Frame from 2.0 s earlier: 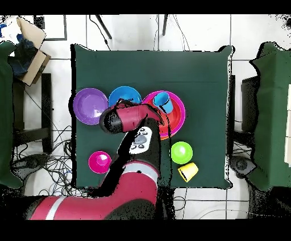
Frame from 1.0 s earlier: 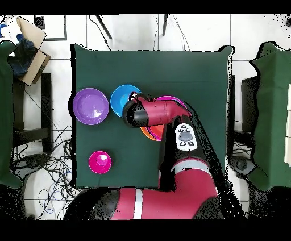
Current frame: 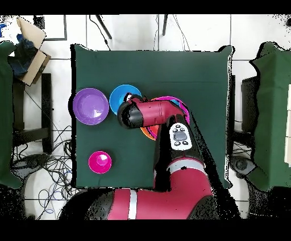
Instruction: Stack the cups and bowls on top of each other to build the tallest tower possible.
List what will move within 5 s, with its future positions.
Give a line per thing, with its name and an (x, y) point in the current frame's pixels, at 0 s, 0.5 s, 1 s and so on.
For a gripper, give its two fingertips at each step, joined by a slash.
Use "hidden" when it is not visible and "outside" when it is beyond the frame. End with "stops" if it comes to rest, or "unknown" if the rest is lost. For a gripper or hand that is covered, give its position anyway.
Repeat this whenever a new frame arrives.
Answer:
blue bowl: (126, 100) (126, 100) (126, 100) (127, 95) (126, 97) (128, 105) (131, 112) (133, 109) (139, 109) (149, 113) (151, 117)
gripper: (137, 94)/(142, 96) (136, 96)/(144, 99) (136, 98)/(144, 100) (139, 98)/(141, 98) (139, 99)/(141, 99) (141, 107)/(141, 107) (147, 115)/(147, 115) (149, 114)/(149, 114) (156, 112)/(156, 112) (167, 117)/(167, 117) (168, 120)/(168, 120)

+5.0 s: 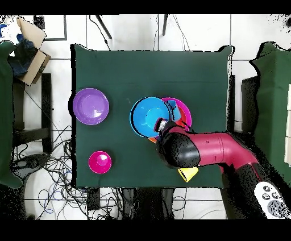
blue bowl: (151, 117) (153, 117) (167, 119) (170, 123) (165, 122) (165, 121) (164, 121) (164, 121) (164, 121) (165, 121) (169, 122)
blue cup: (171, 110) (171, 110) hidden (167, 110) stops
gripper: (167, 120)/(167, 120) (169, 119)/(169, 119) (183, 122)/(185, 122) (178, 122)/(188, 125) (171, 121)/(181, 123) (160, 118)/(170, 119) (147, 113)/(157, 114) (139, 111)/(149, 112) (139, 112)/(149, 112) (145, 112)/(155, 114) (157, 113)/(168, 117)

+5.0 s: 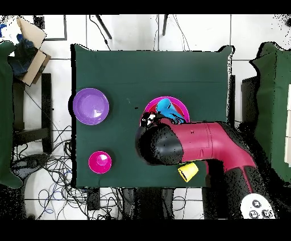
gripper: (157, 113)/(168, 117) (154, 113)/(165, 115) (145, 114)/(156, 116) (130, 111)/(141, 113) (113, 110)/(124, 110) (113, 109)/(123, 110) (124, 102)/(134, 103) (128, 98)/(138, 99) (126, 103)/(136, 104) (128, 111)/(138, 111) (128, 117)/(137, 117)

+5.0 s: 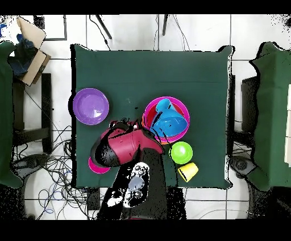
gripper: (126, 118)/(136, 118) (120, 120)/(129, 120) (119, 122)/(128, 122) (121, 125)/(130, 125) (121, 136)/(130, 137) (119, 144)/(128, 145) (112, 144)/(121, 145) (103, 144)/(113, 145) (106, 138)/(115, 139) (113, 131)/(122, 132) (121, 128)/(129, 129)

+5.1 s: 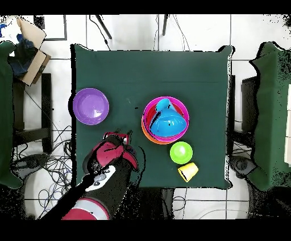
gripper: (121, 128)/(129, 129) (118, 131)/(126, 132) (113, 139)/(122, 140) (100, 138)/(110, 139) (103, 136)/(112, 136) (125, 137)/(134, 139) (139, 159)/(147, 163) (128, 159)/(137, 162) (121, 156)/(130, 158) (113, 155)/(122, 156) (108, 152)/(117, 153)

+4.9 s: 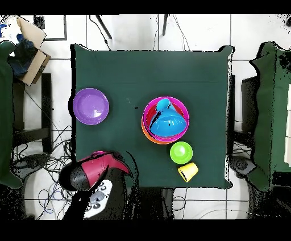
small pink bowl: (100, 162) hidden hidden hidden (100, 162) (100, 162) (100, 162) (100, 162) (102, 162) (108, 162) (108, 159)
gripper: (108, 154)/(117, 154) (112, 147)/(120, 147) (118, 146)/(125, 146) (115, 146)/(123, 147) (112, 154)/(121, 154) (114, 161)/(122, 162) (111, 165)/(119, 165) (105, 166)/(113, 167) (107, 162)/(115, 163) (114, 157)/(119, 158) (115, 156)/(119, 157)

